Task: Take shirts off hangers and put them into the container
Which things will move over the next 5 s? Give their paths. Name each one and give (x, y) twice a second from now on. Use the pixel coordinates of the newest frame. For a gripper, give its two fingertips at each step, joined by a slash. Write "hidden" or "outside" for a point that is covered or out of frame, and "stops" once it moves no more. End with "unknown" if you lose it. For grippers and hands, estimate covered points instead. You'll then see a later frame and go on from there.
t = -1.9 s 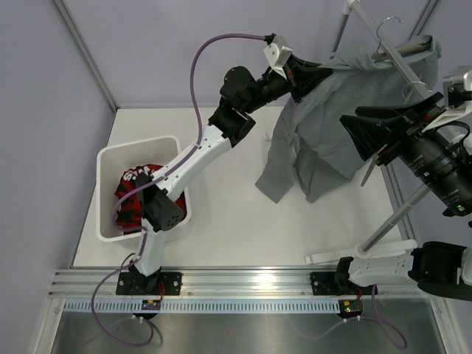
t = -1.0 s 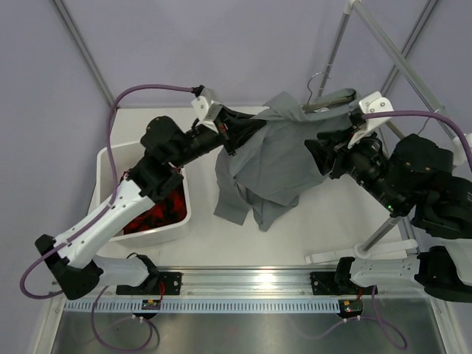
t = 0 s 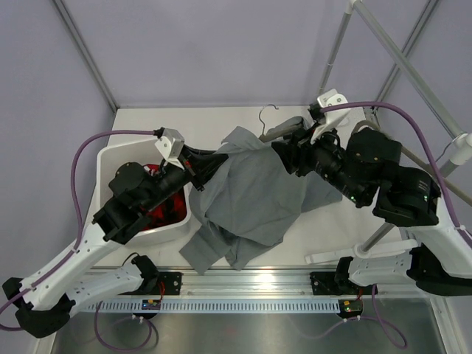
grey shirt: (258, 195) (256, 198) (254, 201) (252, 201) (251, 199) (254, 193) (252, 193) (257, 192) (266, 191) (271, 193) (272, 195)
olive hanger with metal hook: (263, 142) (257, 146) (255, 152) (252, 155) (254, 153) (270, 144) (290, 139) (296, 136) (301, 133) (298, 136) (293, 142)
robot's left gripper: (226, 153)/(227, 154) (216, 160)/(217, 161) (213, 166)/(214, 167) (209, 169)/(210, 170) (202, 164)/(212, 179) (203, 183)/(203, 184) (188, 187)/(188, 187) (189, 189)/(189, 189) (203, 186)/(208, 189) (235, 139)/(246, 152) (251, 142)/(257, 149)
robot's right gripper: (274, 142)/(284, 136) (255, 144)/(266, 137) (249, 143)/(259, 136) (249, 139)/(257, 134) (253, 134)/(253, 134) (269, 123)/(269, 123) (295, 120)/(295, 120) (308, 118)/(308, 118) (321, 106)/(321, 106) (309, 113)/(309, 113) (305, 116)/(305, 116)

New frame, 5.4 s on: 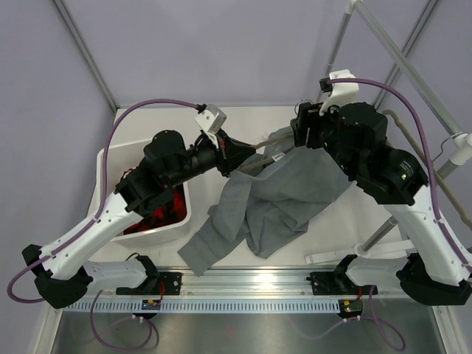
grey shirt: (273, 195) (273, 196) (271, 201) (271, 203) (269, 209) (265, 216) stops
olive hanger with metal hook: (292, 145) (289, 147) (287, 150) (253, 150) (224, 137) (286, 109) (336, 101) (365, 99) (384, 98) (387, 100) (382, 103)
olive hanger with metal hook: (428, 167) (427, 166) (426, 166) (426, 166) (424, 165) (422, 163) (417, 162) (414, 166) (413, 171) (414, 169) (416, 166)
robot's left gripper: (254, 148)/(255, 148) (250, 151)/(250, 151) (250, 154)/(251, 154) (229, 162)/(229, 163) (150, 163)/(150, 163) (258, 115)/(259, 115) (303, 98)/(303, 98) (323, 99)/(323, 99) (343, 102)/(343, 103) (296, 101)/(316, 117) (144, 167)/(166, 178)
robot's right gripper: (294, 121)/(315, 116) (307, 134)/(325, 130) (296, 143)/(303, 142) (315, 138)/(315, 138) (314, 147)/(314, 147) (276, 212)/(276, 212) (262, 226)/(262, 226) (258, 237)/(258, 237) (258, 242)/(258, 242) (260, 243)/(260, 243) (254, 225)/(254, 225)

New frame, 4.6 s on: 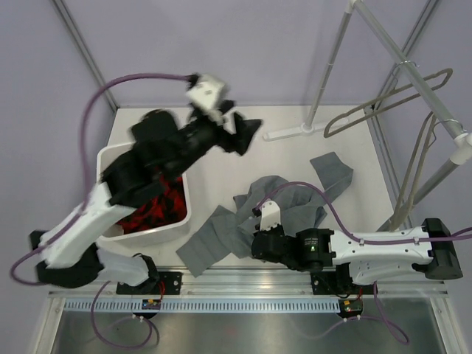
grey shirt: (265, 217) (262, 219) (245, 209) (243, 212) (243, 210) (245, 201) (222, 180) (212, 169) (172, 152) (150, 147) (170, 169)
olive hanger with metal hook: (388, 100) (379, 105) (390, 102) (381, 105) (387, 104) (382, 103) (387, 104) stops
olive hanger with metal hook: (414, 168) (417, 165) (422, 157) (428, 156) (429, 154) (426, 155) (422, 155) (408, 170) (408, 168) (409, 165) (411, 165)
white plastic bin: (144, 190) (144, 190) (144, 190) (144, 190) (144, 190) (144, 190) (144, 190) (144, 190) (144, 190) (148, 190) (161, 192)
red and black plaid shirt: (150, 198) (150, 198) (150, 198) (150, 198) (150, 198) (150, 198) (150, 198) (150, 198) (150, 198) (155, 199) (168, 202)
robot's left gripper: (230, 104)/(256, 120) (173, 184)/(191, 194) (201, 190)/(221, 202) (215, 180)/(237, 193) (231, 178)/(254, 190) (225, 168)/(226, 168) (181, 107)/(181, 107) (171, 73)/(171, 73) (146, 78)/(146, 78) (22, 120)/(22, 120) (107, 152)/(109, 153)
robot's right gripper: (259, 242)/(259, 242) (256, 202)/(256, 202) (238, 143)/(238, 143) (233, 149)/(233, 149) (233, 148)/(233, 148) (249, 150)/(271, 142) (280, 200)/(280, 200) (227, 249)/(227, 249) (194, 216)/(194, 216) (154, 181)/(154, 181) (164, 212)/(164, 212)

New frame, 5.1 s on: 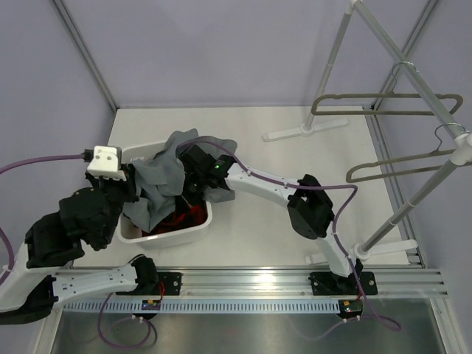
grey shirt: (176, 176) (183, 178) (189, 177) (190, 177) (190, 178) (189, 178) (185, 178) (181, 177) (180, 171) (176, 151) (171, 177)
olive hanger with metal hook: (412, 165) (404, 164) (420, 161) (421, 158) (425, 157) (425, 159) (426, 159) (425, 155) (425, 157) (426, 159) (430, 155)
robot's left gripper: (130, 164)/(133, 164) (153, 177)/(156, 177) (171, 186)/(172, 186) (166, 191)/(180, 190) (173, 153)/(197, 154) (208, 155)/(230, 166) (223, 167)/(239, 184) (217, 169)/(227, 188) (216, 161)/(216, 161) (175, 106)/(175, 106) (148, 149)/(148, 149)
robot's right gripper: (178, 213)/(178, 213) (192, 192)/(192, 192) (265, 192)/(265, 192) (299, 189)/(299, 189) (298, 194)/(303, 191) (294, 198)/(300, 194) (291, 201)/(297, 197) (296, 203)/(302, 199) (296, 204)/(301, 201) (288, 205)/(293, 202) (289, 193)/(294, 189)

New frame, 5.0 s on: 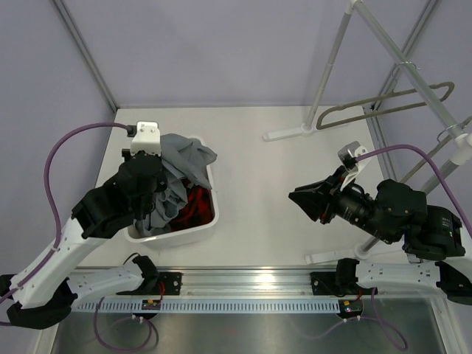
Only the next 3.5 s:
grey shirt: (171, 179) (170, 184) (168, 185) (169, 188) (171, 192) stops
olive hanger with metal hook: (431, 154) (429, 154) (425, 159) (419, 162) (413, 165) (410, 166) stops
robot's left gripper: (149, 154)/(149, 154) (135, 178)/(135, 178) (135, 180)/(135, 180) (159, 178)/(161, 178) (174, 191)/(176, 191) (131, 173)/(161, 167) (156, 170)/(181, 173) (151, 182)/(176, 182)
robot's right gripper: (289, 193)/(294, 189) (286, 194)/(291, 190) (285, 195)/(290, 190) (286, 197)/(291, 192) (286, 198)/(291, 194) (266, 207)/(288, 190) (253, 204)/(280, 192) (275, 195)/(303, 189)

